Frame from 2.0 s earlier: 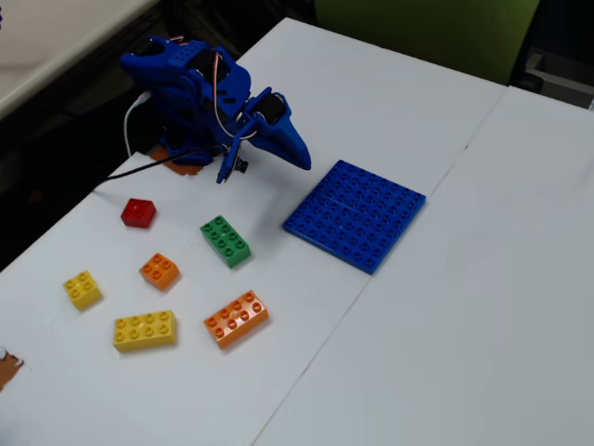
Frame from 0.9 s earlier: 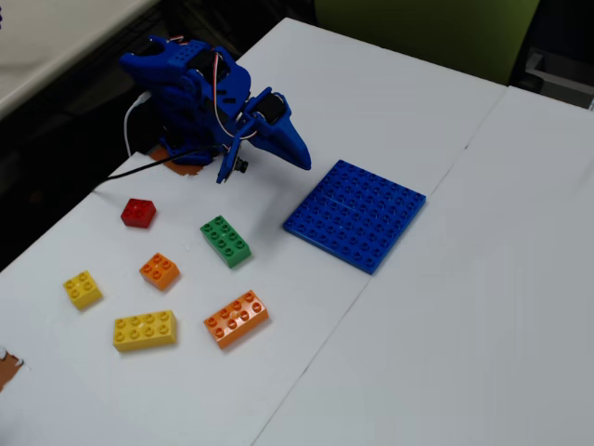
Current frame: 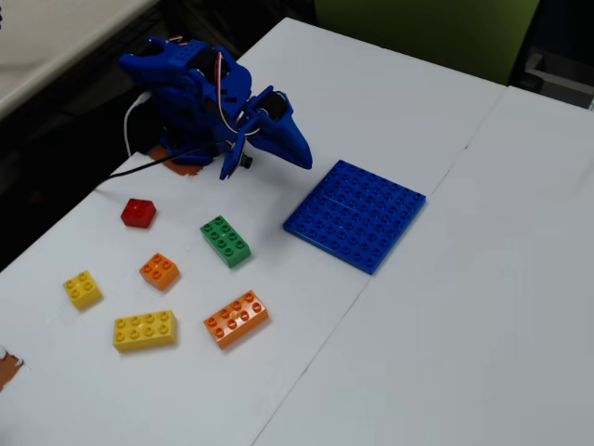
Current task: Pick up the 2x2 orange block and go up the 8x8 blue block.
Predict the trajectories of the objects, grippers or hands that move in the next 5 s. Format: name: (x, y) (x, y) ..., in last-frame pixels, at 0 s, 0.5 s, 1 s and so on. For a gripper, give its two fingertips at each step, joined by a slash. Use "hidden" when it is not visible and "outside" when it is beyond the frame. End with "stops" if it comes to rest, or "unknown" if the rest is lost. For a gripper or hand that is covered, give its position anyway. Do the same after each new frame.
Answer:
blue robot gripper: (308, 169)/(311, 166) (289, 161)/(292, 156) (248, 162)/(252, 157) (191, 198)/(208, 190) (142, 233)/(171, 214) (130, 247)/(162, 224) (137, 271)/(168, 247) (141, 283)/(171, 261) (143, 284)/(172, 262) (146, 285)/(172, 265) (148, 286)/(172, 266)

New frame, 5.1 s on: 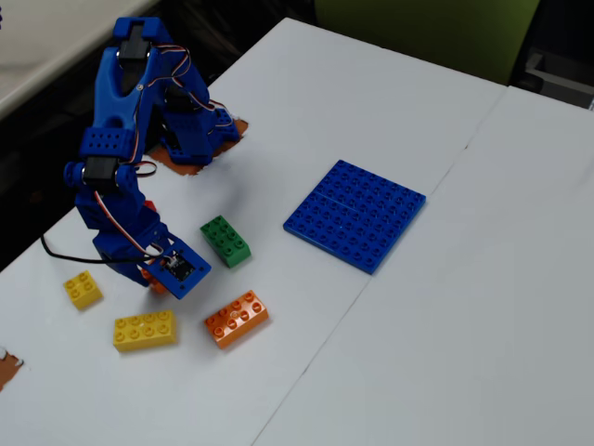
orange 2x2 block: (161, 274) (166, 259) (215, 217) (275, 189) (320, 174) (344, 164) (351, 172) stops
blue robot gripper: (148, 286)/(172, 266) (153, 270)/(177, 251) (201, 229)/(225, 208) (263, 201)/(284, 180) (309, 186)/(327, 164) (335, 177)/(351, 154) (341, 183)/(357, 162) stops

